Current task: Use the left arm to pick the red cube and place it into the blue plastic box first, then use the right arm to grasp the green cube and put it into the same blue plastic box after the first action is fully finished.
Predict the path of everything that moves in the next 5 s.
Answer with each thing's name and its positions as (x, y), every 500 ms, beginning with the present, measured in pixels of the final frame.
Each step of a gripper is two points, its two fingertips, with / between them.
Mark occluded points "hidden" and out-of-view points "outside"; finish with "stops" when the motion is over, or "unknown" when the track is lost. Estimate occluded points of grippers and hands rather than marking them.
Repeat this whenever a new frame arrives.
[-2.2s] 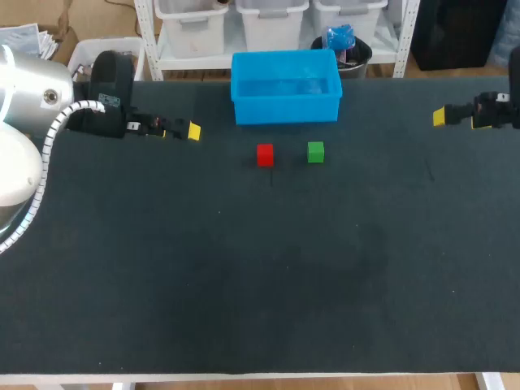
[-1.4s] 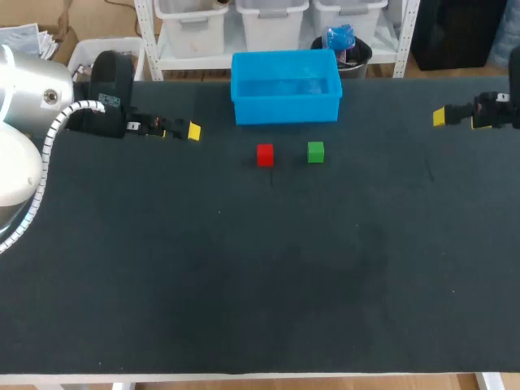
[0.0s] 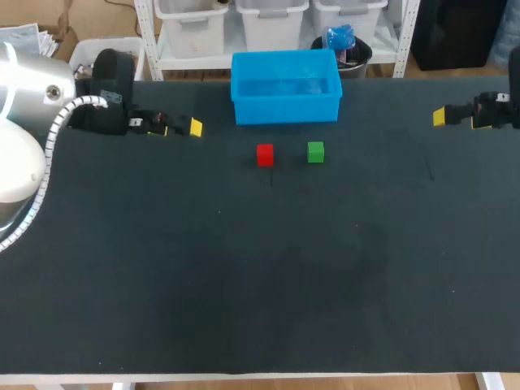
robot's left gripper: (165, 130)/(197, 131) (191, 124)/(229, 124) (198, 127)/(240, 126) (218, 147)/(261, 149) (223, 143)/(265, 144) (214, 152)/(259, 152) (225, 166)/(272, 169) (226, 176)/(272, 177) (231, 179)/(277, 179) (230, 175)/(275, 174) (235, 167)/(279, 165)

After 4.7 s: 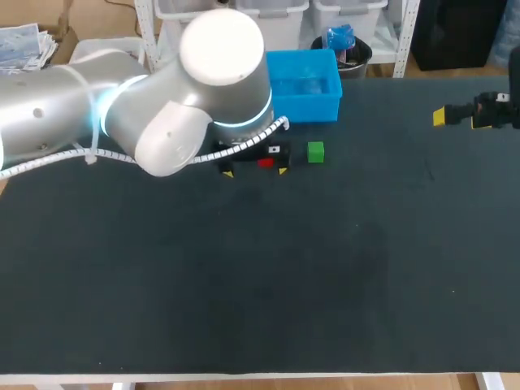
red cube: (265, 155) (265, 155) (265, 155) (265, 155) (265, 153) (265, 149) (266, 146) (255, 129) (244, 112) (237, 98) (237, 88)
robot's left gripper: (231, 173)/(275, 171) (235, 166)/(279, 163) (234, 164)/(277, 160) (240, 162)/(283, 158) (247, 161)/(282, 159) (257, 160)/(271, 160) (257, 151)/(272, 151) (247, 127)/(262, 126) (236, 119)/(252, 120) (228, 103)/(243, 105) (224, 96)/(238, 99)

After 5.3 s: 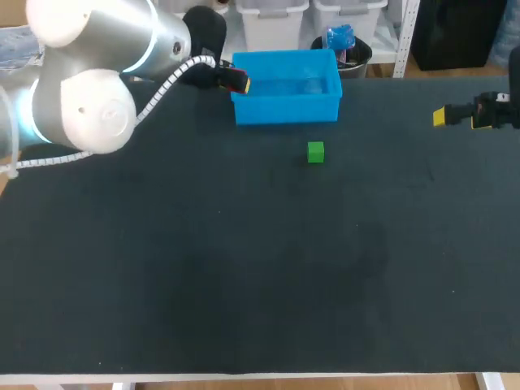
red cube: (236, 82) (245, 76) (254, 69) (262, 65) (265, 72) (267, 79) (267, 86) (271, 100) stops
robot's left gripper: (230, 85)/(244, 88) (249, 67)/(261, 71) (255, 65)/(267, 68) (258, 69)/(269, 71) (260, 75)/(272, 77) (262, 84)/(274, 86) (259, 85)/(274, 87) (251, 76)/(285, 83) (250, 59)/(285, 66) (238, 61)/(275, 68) (214, 81)/(252, 89)

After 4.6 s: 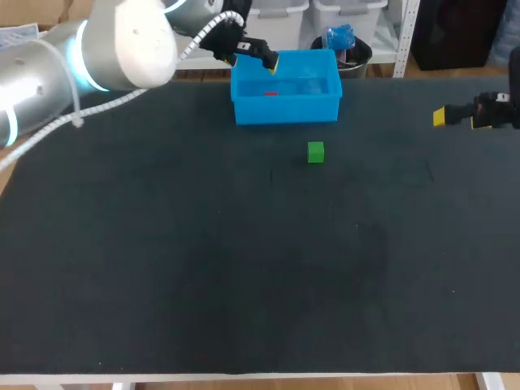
robot's left gripper: (234, 63)/(271, 70) (205, 87)/(244, 95) (165, 128)/(204, 139) (133, 159)/(171, 173) (132, 155)/(167, 170) stops
robot's right gripper: (437, 122)/(473, 125) (437, 122)/(473, 125) (437, 122)/(473, 125) (437, 122)/(473, 125) (438, 121)/(473, 124) (396, 120)/(436, 118) (356, 125)/(401, 123) (357, 125)/(401, 123) (335, 123)/(382, 125) (308, 122)/(355, 122) (307, 131)/(353, 131)

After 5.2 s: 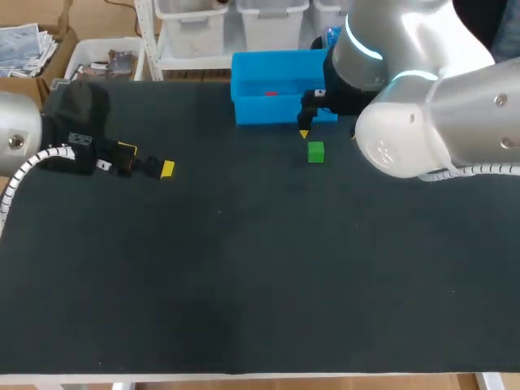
green cube: (315, 152) (315, 152) (315, 152) (315, 152) (315, 152) (315, 152) (315, 151) (316, 146) (317, 141) (321, 103) (317, 88)
robot's right gripper: (308, 135)/(353, 135) (305, 140)/(349, 139) (303, 145)/(346, 143) (301, 152)/(342, 150) (297, 156)/(338, 154) (297, 157)/(338, 154) (298, 157)/(338, 154) (311, 156)/(326, 155) (310, 144)/(324, 143) (313, 109)/(328, 108) (308, 90)/(324, 90)

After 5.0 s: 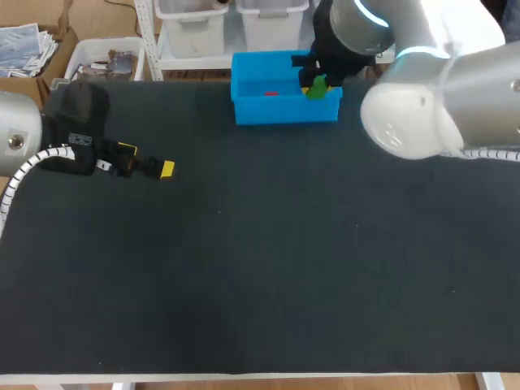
green cube: (317, 88) (312, 88) (317, 87) (312, 79) (305, 73) (301, 72) (299, 77) (297, 82) hidden hidden hidden
robot's right gripper: (308, 90)/(324, 90) (303, 90)/(318, 90) (309, 89)/(324, 89) (305, 80)/(320, 80) (297, 72)/(311, 73) (292, 73)/(305, 74) (290, 79)/(303, 80) (290, 84)/(303, 84) (282, 79)/(309, 81) (273, 65)/(312, 67) (274, 58)/(315, 59)

